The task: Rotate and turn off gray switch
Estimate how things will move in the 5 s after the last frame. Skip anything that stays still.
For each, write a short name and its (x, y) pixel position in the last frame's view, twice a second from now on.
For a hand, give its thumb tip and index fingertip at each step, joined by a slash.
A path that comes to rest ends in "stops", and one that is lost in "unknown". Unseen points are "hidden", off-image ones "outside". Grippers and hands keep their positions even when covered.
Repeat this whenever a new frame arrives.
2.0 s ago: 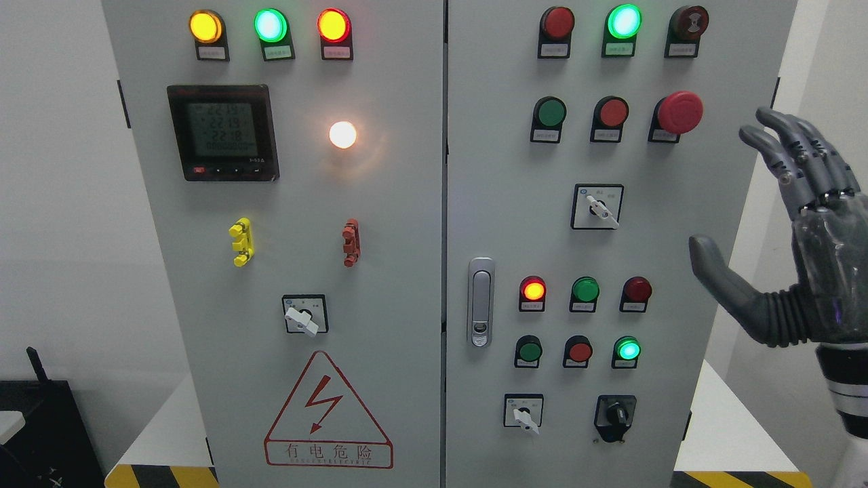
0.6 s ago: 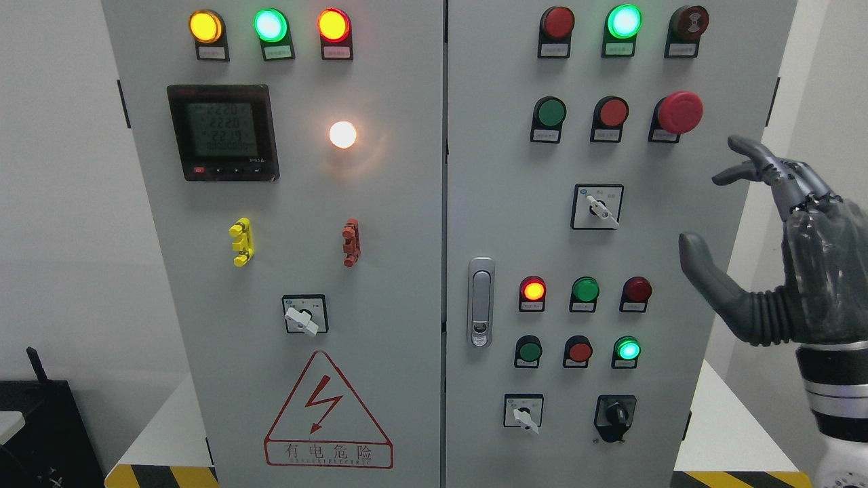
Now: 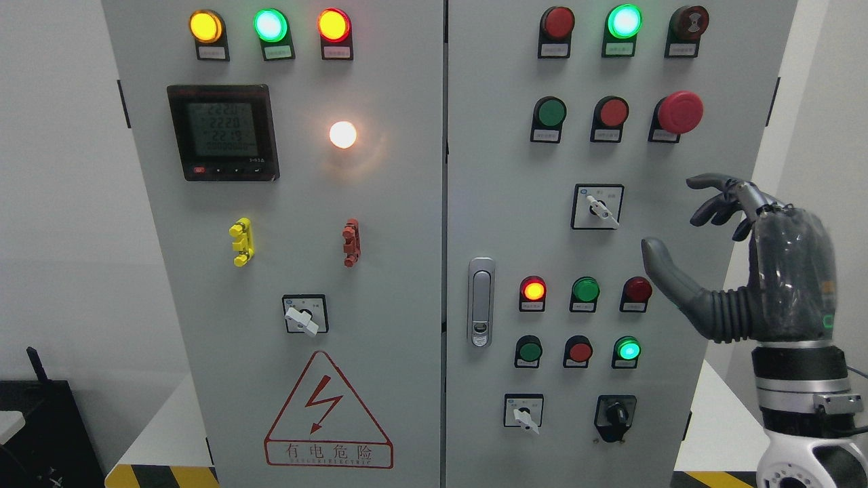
gray five-fingered robot hand: (650, 243)/(689, 183) (613, 245)/(654, 209) (598, 230)/(640, 206) (589, 229)/(631, 210) (580, 228)/(623, 216) (580, 227)/(619, 216) (580, 223)/(618, 215) (580, 220)/(618, 213) (583, 217)/(618, 214) stops

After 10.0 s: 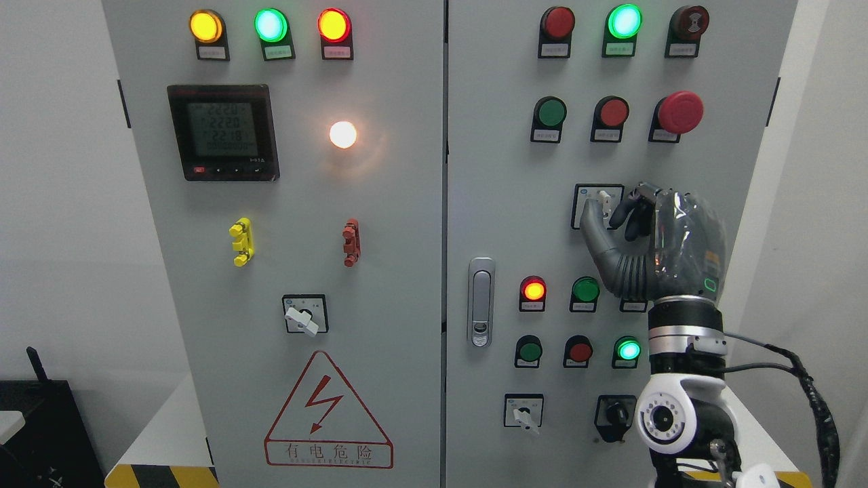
gray five-fingered robot hand: (590, 202)/(612, 224) (589, 203)/(611, 224) (587, 203)/(610, 224) (585, 204)/(610, 223) (586, 204)/(611, 222) (590, 203)/(614, 220) (593, 199)/(616, 218) (591, 198)/(617, 216) (585, 245)/(606, 221) (608, 289)/(635, 221) (626, 300)/(665, 213)

